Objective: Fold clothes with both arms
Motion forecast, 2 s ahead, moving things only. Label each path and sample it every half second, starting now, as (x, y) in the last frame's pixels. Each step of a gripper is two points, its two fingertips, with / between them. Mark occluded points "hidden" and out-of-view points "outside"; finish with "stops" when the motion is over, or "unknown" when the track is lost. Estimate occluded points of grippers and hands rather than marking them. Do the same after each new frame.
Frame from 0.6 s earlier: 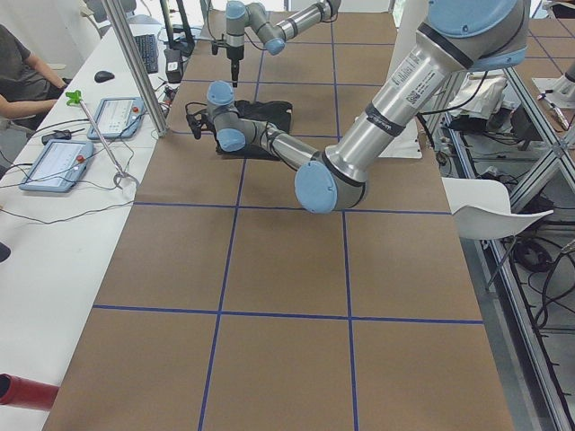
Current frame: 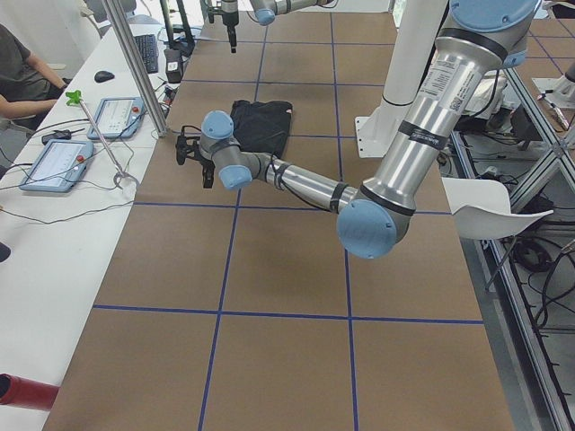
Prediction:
robot's left gripper: (206, 183)/(207, 160) (199, 228)/(206, 204) (198, 262)/(205, 235) (201, 283)/(210, 255) (206, 302)/(221, 275)
robot's right gripper: (235, 51)/(233, 42) (247, 29)/(244, 21) (255, 17)/(254, 9) (270, 15)/(270, 7) (280, 12)/(281, 4)

